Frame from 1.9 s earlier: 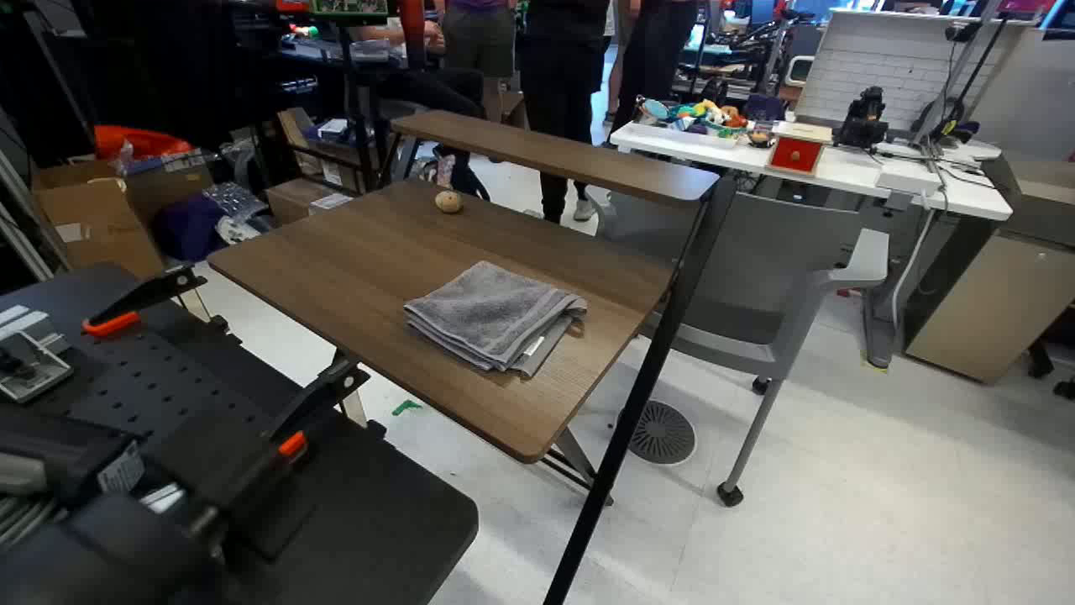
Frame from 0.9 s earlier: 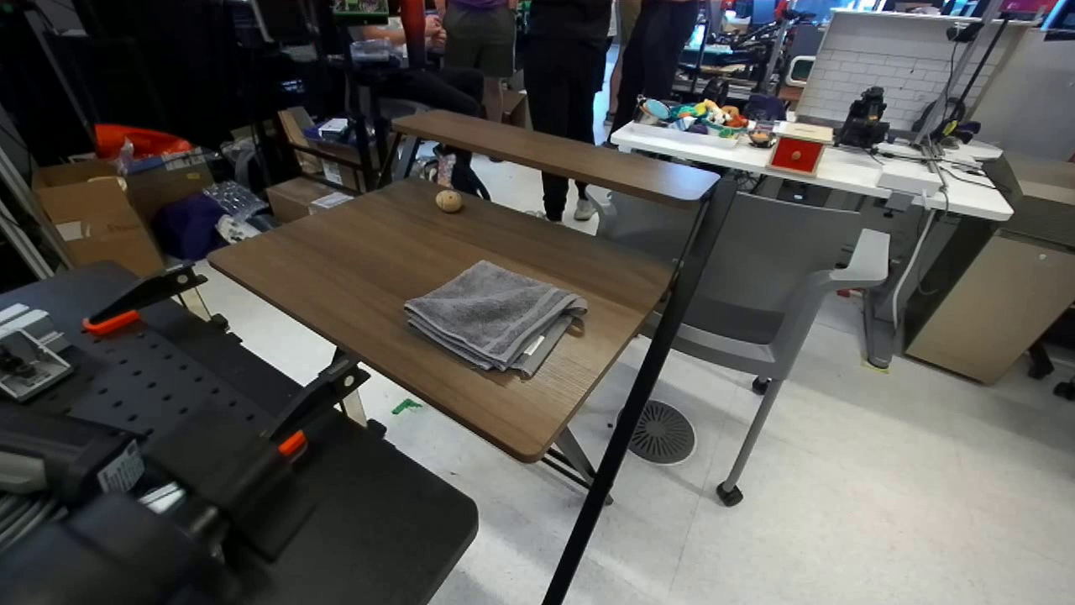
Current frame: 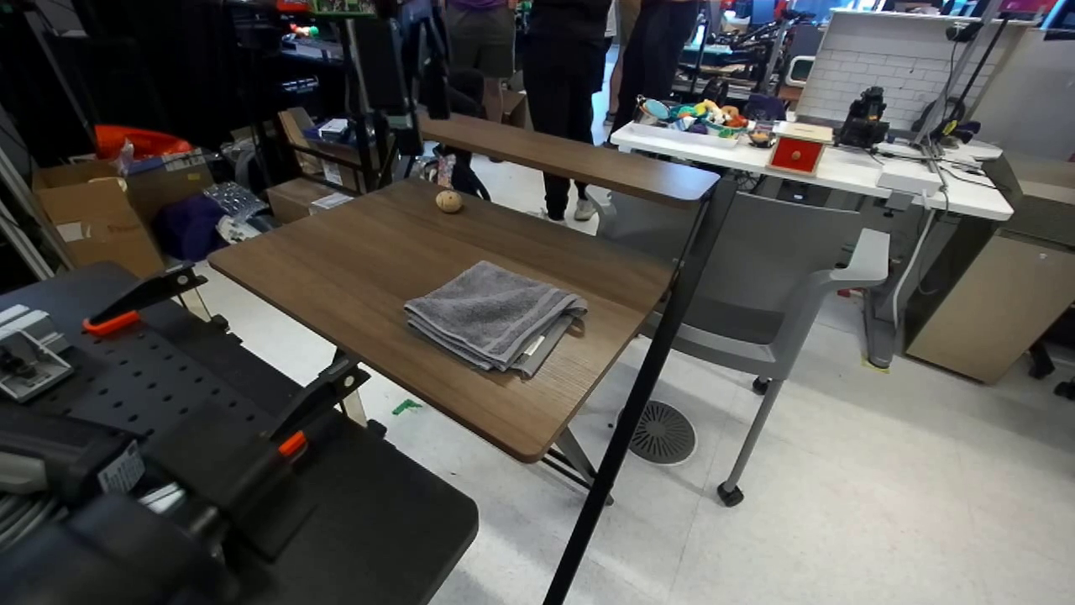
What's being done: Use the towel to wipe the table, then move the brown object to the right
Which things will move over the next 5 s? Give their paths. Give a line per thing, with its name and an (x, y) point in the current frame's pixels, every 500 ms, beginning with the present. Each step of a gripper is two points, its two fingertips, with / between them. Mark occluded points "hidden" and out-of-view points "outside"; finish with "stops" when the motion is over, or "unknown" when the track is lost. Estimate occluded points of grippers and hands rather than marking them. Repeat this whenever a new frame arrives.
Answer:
gripper: (417, 154)/(443, 121) (466, 248)/(496, 212) (450, 265)/(474, 230) (360, 261)/(381, 225) (364, 265)/(384, 229) (353, 258)/(342, 221) (390, 252)/(369, 218) (459, 263)/(435, 219) (462, 279)/(439, 234) (502, 283)/(481, 239) (503, 344)/(492, 300)

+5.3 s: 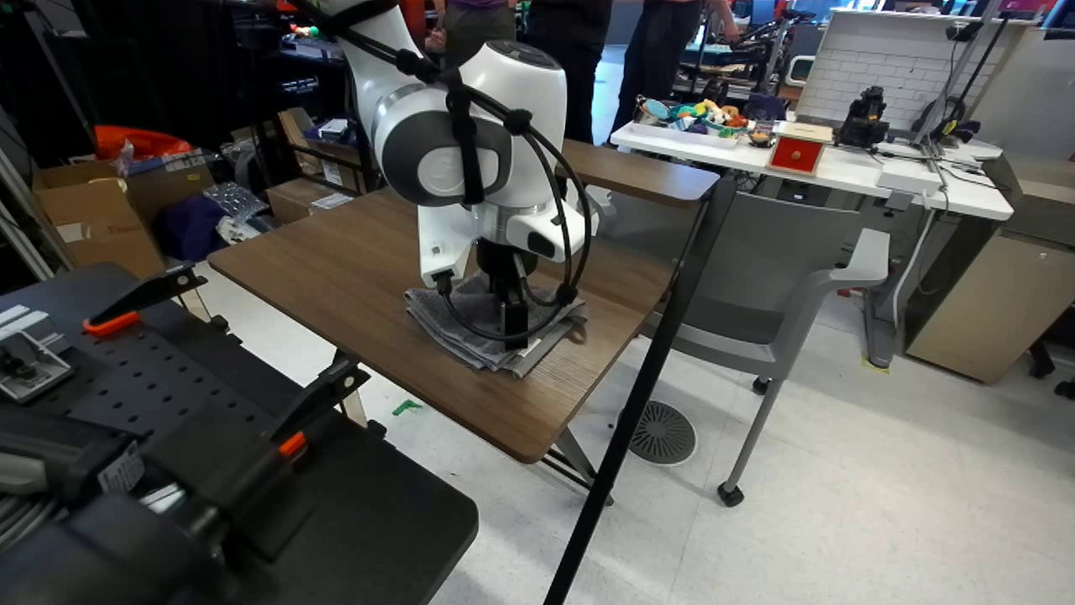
folded gray towel: (495, 318) (535, 313) (583, 308) (583, 278) (545, 266) (521, 287) (521, 325) (513, 353) (470, 338) (425, 315) (461, 301)
gripper: (505, 349)/(495, 306) (570, 341)/(559, 296) (591, 337)/(581, 292) (588, 290)/(580, 246) (565, 290)/(557, 246) (461, 287)/(451, 244) (474, 331)/(465, 285) (529, 392)/(519, 341) (476, 363)/(463, 315) (439, 345)/(424, 300) (484, 327)/(464, 286)

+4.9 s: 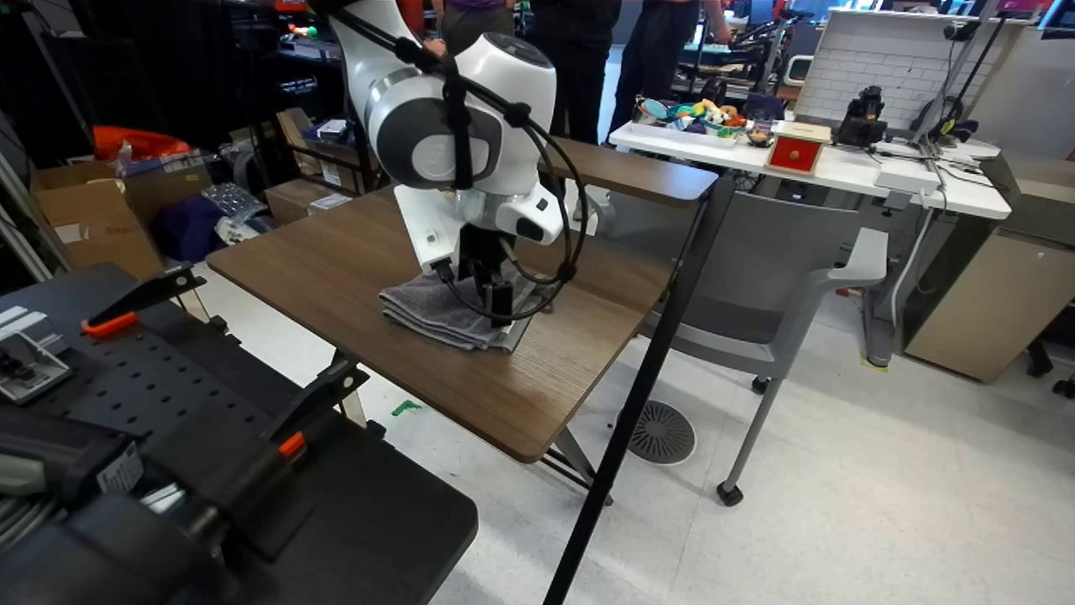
folded gray towel: (465, 302) (435, 290) (382, 274) (384, 267) (374, 259) (334, 251) (330, 247) (396, 261) (437, 279) (402, 274) (377, 265)
gripper: (483, 327)/(464, 286) (456, 318)/(434, 278) (394, 292)/(366, 255) (405, 289)/(378, 252) (404, 279)/(379, 241) (349, 265)/(321, 230) (345, 265)/(318, 231) (428, 287)/(405, 252) (465, 306)/(443, 270) (417, 298)/(391, 262) (402, 271)/(371, 238)

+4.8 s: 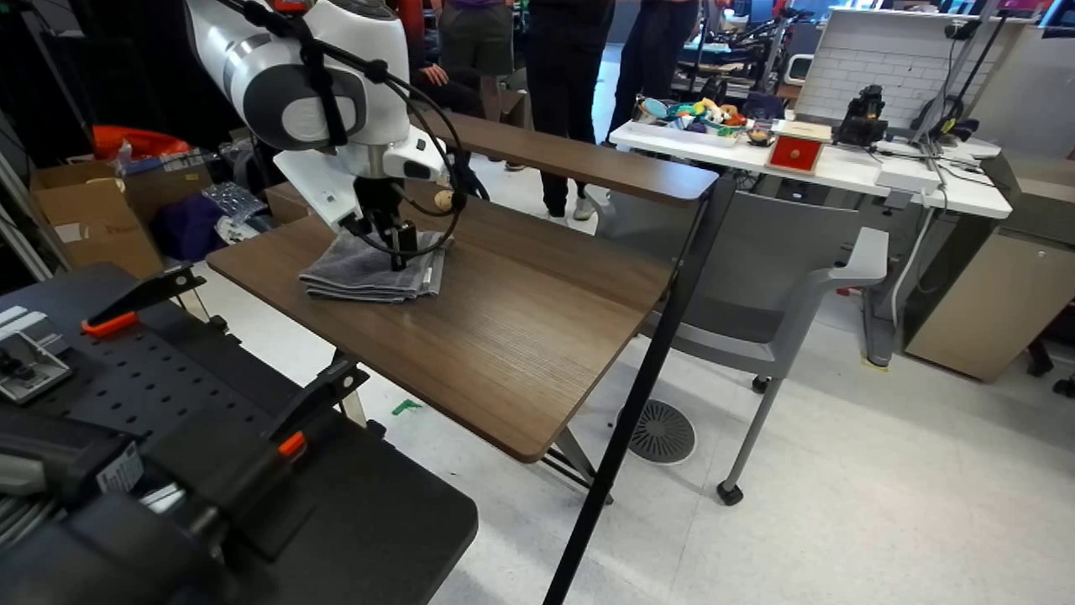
small brown ball: (448, 202) (448, 202) (448, 202) (448, 202) (448, 202) (448, 202) (448, 202) (449, 201) (450, 201) (454, 196) (464, 184)
gripper: (399, 268)/(368, 235) (403, 270)/(371, 238) (392, 221)/(357, 189) (390, 213)/(355, 181) (440, 194)/(397, 177) (462, 197)/(420, 186) (456, 187)/(412, 180) (467, 182)/(425, 176) (471, 188)/(431, 180) (465, 205)/(430, 196) (463, 206)/(450, 202)

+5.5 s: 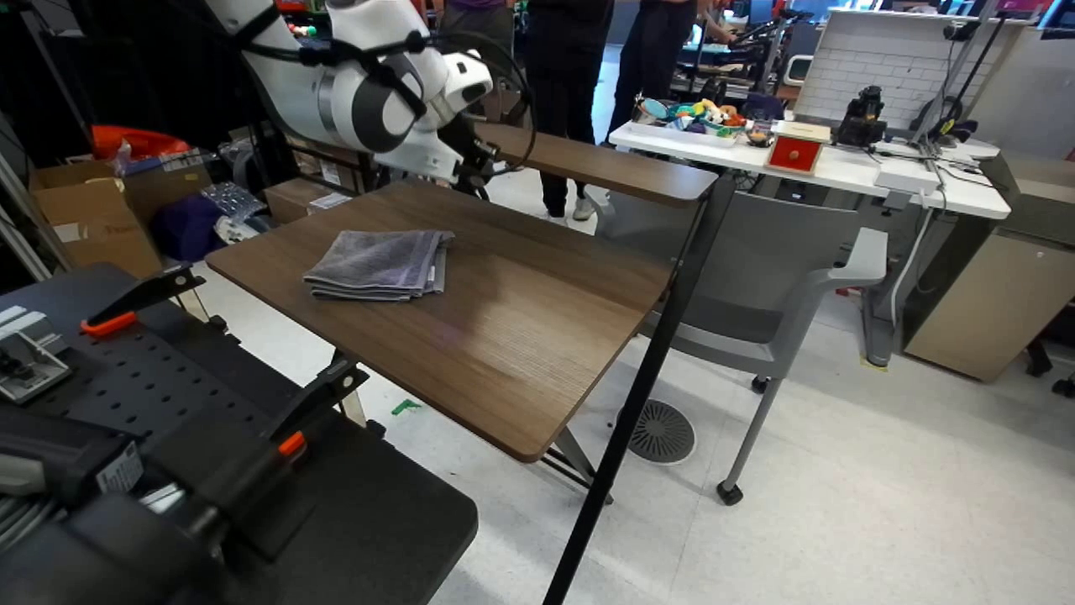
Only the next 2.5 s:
small brown ball: (475, 171) (501, 203) (527, 235) (550, 265) (542, 268) (516, 250)
gripper: (489, 177)/(483, 175) (545, 164)/(539, 165) (503, 265)/(497, 264) (559, 269)/(552, 267) (561, 285)/(538, 273) (520, 225)/(482, 208)

